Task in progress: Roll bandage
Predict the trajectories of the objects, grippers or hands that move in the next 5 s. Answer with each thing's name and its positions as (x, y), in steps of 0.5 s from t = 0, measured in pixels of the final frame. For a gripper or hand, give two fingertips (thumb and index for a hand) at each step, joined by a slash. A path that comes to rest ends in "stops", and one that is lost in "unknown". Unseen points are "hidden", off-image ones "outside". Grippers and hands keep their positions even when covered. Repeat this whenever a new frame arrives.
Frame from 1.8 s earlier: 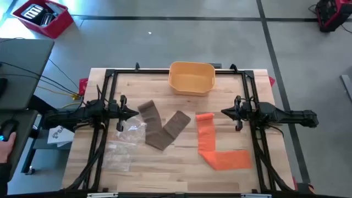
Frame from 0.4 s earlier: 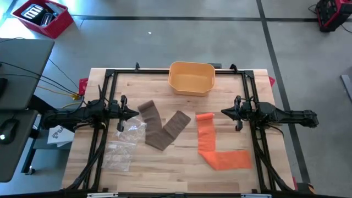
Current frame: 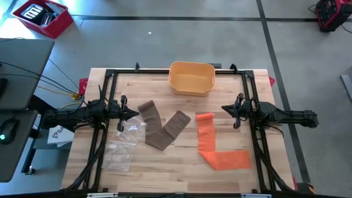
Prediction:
hand on the right: outside outside outside outside outside (241, 24)/(238, 26) (244, 34)/(239, 32) (284, 86)/(279, 85) outside outside outside
robot's left gripper: (139, 114)/(139, 114) (139, 114)/(139, 114) (139, 113)/(139, 113) (139, 108)/(139, 108) (139, 105)/(139, 105) (142, 106)/(142, 106) (148, 106)/(148, 106) (159, 103)/(159, 103) (176, 109)/(176, 114) (188, 111)/(187, 117) (190, 112)/(189, 118)
robot's right gripper: (221, 107)/(221, 107) (228, 102)/(228, 102) (218, 110)/(218, 110) (209, 111)/(210, 107) (207, 116)/(207, 110) (208, 119)/(208, 113) (208, 118)/(208, 115) (205, 110)/(205, 109) (201, 117)/(200, 115) stops

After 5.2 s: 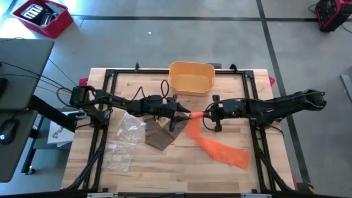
orange bandage: (215, 145) (215, 145) (215, 145) (215, 145) (214, 143) (211, 137) (205, 131) (198, 123) (196, 119) stops
robot's left gripper: (191, 113)/(190, 118) (191, 112)/(191, 118) (191, 112)/(191, 118) (194, 113)/(194, 118) (193, 110)/(193, 110) (180, 103)/(180, 103) (169, 100)/(169, 100) (170, 100)/(170, 101) (175, 95)/(175, 95) (180, 92)/(180, 92) (187, 125)/(187, 125)
robot's right gripper: (202, 115)/(201, 114) (202, 116)/(201, 114) (202, 116)/(202, 114) (202, 116)/(202, 115) (202, 114)/(203, 110) (205, 114)/(206, 107) (215, 150)/(215, 144) (225, 157)/(226, 153) (217, 153)/(218, 149) (216, 152)/(217, 148) (216, 164)/(217, 160)

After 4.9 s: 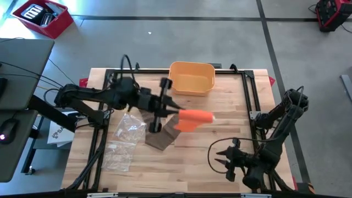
orange bandage: (194, 119) (204, 118) (214, 117) (217, 132) (218, 148) (213, 137) (209, 132) (207, 133) stops
robot's left gripper: (185, 113)/(185, 114) (203, 139)/(203, 140) (215, 89)/(215, 89) (214, 135)/(214, 135) (211, 139)/(211, 139) (214, 91)/(214, 91) (211, 101)/(211, 101) (202, 104)/(202, 104) (200, 104)/(201, 104) (198, 106)/(198, 106) (197, 108)/(197, 108)
robot's right gripper: (215, 160)/(216, 155) (231, 180)/(230, 177) (232, 172)/(232, 170) (235, 166)/(235, 165) (234, 167)/(234, 165) (233, 166)/(233, 164) (228, 164)/(228, 162) (220, 169)/(221, 166) (212, 170)/(212, 164) (216, 173)/(214, 165) (216, 170)/(216, 169)

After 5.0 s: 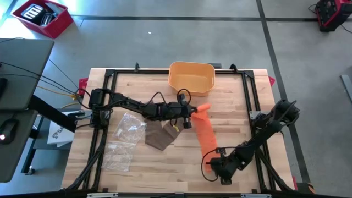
orange bandage: (205, 135) (207, 140) (208, 124) (206, 105) (209, 138) (211, 131) (215, 122) (210, 123) (205, 121) (200, 120) (199, 116)
robot's left gripper: (197, 108)/(197, 108) (199, 110)/(199, 110) (191, 130)/(191, 130) (179, 128)/(179, 128) (173, 116)/(173, 116) (175, 132)/(175, 132) (179, 169)/(179, 169) (155, 180)/(155, 180) (162, 162)/(162, 162) (182, 102)/(182, 102) (181, 80)/(181, 80)
robot's right gripper: (216, 170)/(216, 170) (223, 182)/(223, 182) (228, 118)/(228, 118) (228, 79)/(228, 79) (235, 160)/(235, 160) (248, 126)/(248, 126) (250, 51)/(250, 51) (228, 70)/(228, 70) (204, 116)/(204, 116) (210, 151)/(210, 151) (211, 174)/(211, 174)

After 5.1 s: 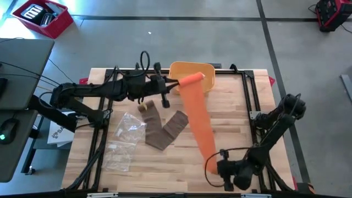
orange bandage: (199, 116) (194, 128) (202, 146) (211, 165) (216, 169) (213, 150) (211, 132) (211, 129) (213, 148) (214, 152) (214, 152)
hand on the right: outside outside outside outside (329, 114)/(329, 121) (290, 66)/(288, 72) (252, 17)/(247, 23) outside outside outside outside
robot's left gripper: (182, 82)/(182, 82) (184, 115)/(184, 115) (191, 141)/(191, 141) (203, 176)/(203, 176) (213, 145)/(213, 145) (210, 105)/(210, 105) (206, 105)/(206, 105) (205, 105)/(205, 105) (202, 109)/(202, 109) (194, 119)/(194, 119) (195, 105)/(195, 105)
robot's right gripper: (211, 171)/(211, 171) (209, 151)/(210, 147) (214, 159)/(214, 151) (227, 180)/(226, 170) (238, 190)/(235, 179) (227, 183)/(225, 174) (219, 161)/(217, 153) (220, 158)/(219, 156) (221, 195)/(221, 195) outside outside

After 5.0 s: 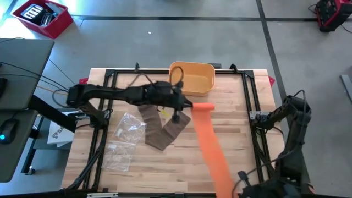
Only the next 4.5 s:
orange bandage: (214, 152) (210, 142) (211, 144) (197, 136) (186, 114) (191, 103) (187, 124) (191, 139) (196, 155) (199, 167)
robot's left gripper: (195, 105)/(195, 105) (184, 88)/(184, 88) (174, 110)/(174, 110) (163, 136)/(163, 136) (157, 133)/(157, 133) (167, 144)/(167, 144) (169, 157)/(169, 157) (171, 147)/(171, 147) (180, 153)/(180, 153) (193, 163)/(193, 163)
robot's right gripper: outside outside (253, 188)/(253, 188) (231, 130)/(231, 130) (210, 84)/(210, 84) (215, 47)/(215, 47) (203, 78)/(203, 78) (197, 118)/(197, 118) (195, 131)/(195, 124) (206, 143)/(206, 136)

